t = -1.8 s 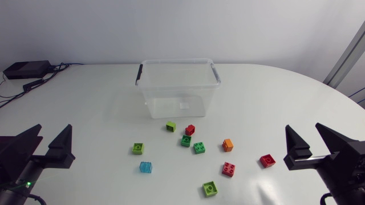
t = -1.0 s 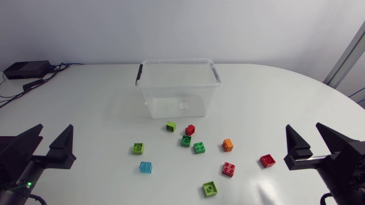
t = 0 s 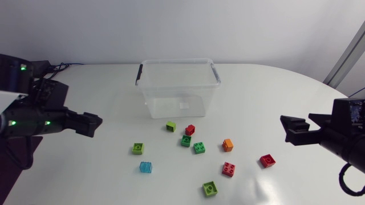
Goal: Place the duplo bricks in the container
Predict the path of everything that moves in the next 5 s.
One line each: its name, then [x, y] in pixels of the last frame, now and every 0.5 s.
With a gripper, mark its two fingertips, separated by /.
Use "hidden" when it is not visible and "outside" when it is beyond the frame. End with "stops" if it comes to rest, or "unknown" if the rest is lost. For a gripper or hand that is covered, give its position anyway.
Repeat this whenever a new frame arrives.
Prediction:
lime green duplo brick: [138, 149] [138, 149] [138, 149] [139, 151] [142, 154] [144, 156] [145, 122] [149, 84] [158, 78] [164, 98] [164, 98]
red duplo brick: [267, 161] [267, 161] [267, 161] [267, 161] hidden hidden hidden [268, 144] [255, 116] [230, 92] [217, 83]
robot's left gripper: [78, 118]/[104, 126] [115, 128]/[126, 148] [131, 143]/[130, 164] [136, 151]/[133, 165] [140, 156]/[138, 165] [142, 157]/[139, 166] [137, 122]/[136, 131] [148, 78]/[151, 86] [147, 64]/[156, 75] [136, 59]/[150, 79] [134, 111]/[139, 137]
robot's right gripper: [279, 118]/[309, 117] [270, 130]/[296, 130] [266, 145]/[289, 137] [258, 154]/[279, 146] [260, 166]/[279, 158] [261, 169]/[280, 161] [264, 165]/[275, 161] [271, 156]/[278, 152] [256, 122]/[264, 119] [227, 95]/[235, 92] [213, 82]/[220, 79]

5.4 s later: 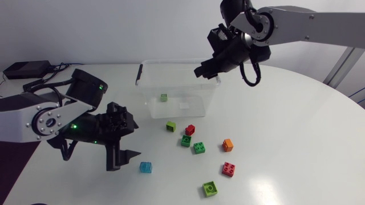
translucent blue duplo brick: [146, 167] [146, 167] [146, 168] [147, 167] [148, 157] [148, 157] [148, 157] [148, 158] [147, 144] [149, 98] [155, 71]
orange duplo brick: [228, 145] [228, 145] [228, 145] [228, 145] [228, 145] [228, 145] [229, 118] [223, 88] [212, 75] [199, 86] [187, 107]
robot's left gripper: [138, 132]/[139, 160] [145, 154]/[141, 183] [146, 169]/[141, 192] [147, 171]/[146, 182] [151, 112]/[152, 121] [146, 134]/[145, 155] [146, 149]/[141, 174] [150, 157]/[147, 173] [147, 157]/[146, 165] [150, 92]/[152, 101] [157, 63]/[162, 69]
robot's right gripper: [204, 76]/[212, 73] [202, 75]/[220, 68] [221, 113]/[240, 103] [221, 141]/[239, 132] [224, 147]/[240, 141] [223, 147]/[230, 144] [226, 122]/[231, 120] [219, 81]/[225, 79] [206, 76]/[211, 75] [196, 76]/[210, 73] [210, 96]/[229, 87]

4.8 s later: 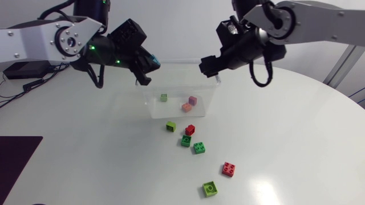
lime green duplo brick: [164, 98] [165, 98] [171, 99] stops
translucent blue duplo brick: [154, 61] [156, 87] [157, 101] stops
red duplo brick: [229, 169] [229, 169] [229, 169] [229, 169] [226, 171] [225, 163] [226, 152] [228, 146] hidden hidden hidden
robot's left gripper: [155, 64]/[159, 71] [158, 64]/[165, 72] [154, 56]/[166, 72] [139, 112]/[136, 143] [142, 182]/outside [151, 202]/outside outside outside [153, 200]/outside [162, 134]/[161, 145] [162, 70]/[167, 78]
robot's right gripper: [203, 74]/[221, 68] [217, 144]/[231, 130] [224, 169]/[234, 153] [226, 181]/[235, 164] [227, 178]/[231, 171] [224, 169]/[229, 162] [227, 163]/[231, 155] [227, 145]/[232, 138] [205, 92]/[212, 87] [198, 76]/[204, 73] [195, 78]/[204, 75]

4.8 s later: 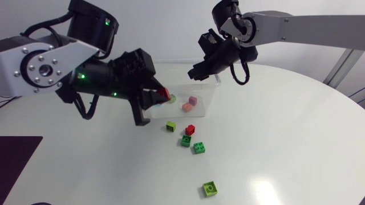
red duplo brick: [164, 95] [165, 72] [166, 84] [168, 99] [172, 100] [175, 101] stops
lime green duplo brick: [210, 189] [210, 189] [210, 189] hidden hidden hidden hidden hidden [226, 93] [218, 69] [208, 59]
robot's left gripper: [164, 95]/[166, 104] [165, 61]/[170, 68] [159, 56]/[168, 62] [148, 52]/[168, 62] [137, 34]/[162, 44] [134, 33]/[159, 43] [112, 35]/[141, 47] [128, 99]/[148, 119] [148, 129]/[164, 146] [160, 127]/[177, 140] [159, 126]/[176, 136]
robot's right gripper: [195, 79]/[202, 76] [195, 68]/[212, 61] [206, 110]/[226, 100] [203, 169]/[220, 152] [206, 184]/[222, 167] [203, 196]/[219, 177] [209, 191]/[215, 184] [219, 152]/[226, 148] [225, 100]/[233, 98] [217, 75]/[226, 74] [207, 65]/[215, 63]

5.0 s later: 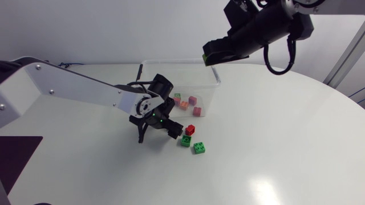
lime green duplo brick: [208, 59] hidden hidden [196, 105] [200, 109] [202, 112] hidden hidden [202, 111] stops
lime green duplo brick: hidden [171, 126] hidden hidden hidden hidden [172, 98] [173, 98] [173, 98] [173, 98] hidden
green duplo brick: [199, 148] [199, 148] [199, 148] [199, 148] [199, 148] [199, 148] [199, 148] [200, 148] hidden hidden [221, 72]
robot's left gripper: [159, 126]/[176, 136] [163, 123]/[177, 131] [166, 129]/[173, 133] [164, 115]/[171, 119] [146, 59]/[155, 62] [153, 62]/[162, 64] [147, 56]/[169, 62] [125, 58]/[151, 68] [120, 84]/[145, 96] [144, 116]/[165, 133] [166, 132]/[184, 149]
robot's right gripper: [207, 65]/[215, 63] [200, 70]/[208, 69] [200, 67]/[208, 65] [194, 77]/[207, 75] [198, 74]/[218, 70] [199, 137]/[217, 127] [194, 154]/[209, 143] [192, 151]/[204, 143] [200, 148]/[206, 144] [218, 102]/[225, 99] [215, 73]/[223, 72]

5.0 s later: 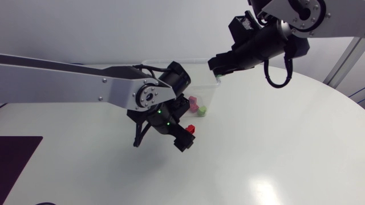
green duplo brick: [221, 72] [212, 71] hidden hidden hidden hidden [178, 99] stops
green duplo brick: hidden [186, 141] [186, 141] [186, 141] hidden hidden [163, 66] hidden [164, 91] [166, 102] [166, 102]
robot's left gripper: [166, 132]/[184, 149] [175, 134]/[193, 149] [177, 135]/[195, 150] [180, 138]/[194, 148] [182, 144]/[188, 148] [169, 97]/[177, 102] [155, 58]/[163, 61] [155, 65]/[162, 67] [149, 65]/[168, 71] [123, 41]/[149, 47] [95, 37]/[125, 44]
robot's right gripper: [215, 73]/[223, 72] [208, 72]/[216, 71] [202, 73]/[219, 72] [217, 83]/[237, 82] [219, 105]/[238, 103] [207, 126]/[224, 120] [192, 138]/[208, 129] [185, 132]/[199, 123] [184, 135]/[198, 125] [187, 133]/[192, 129] [194, 87]/[202, 83]

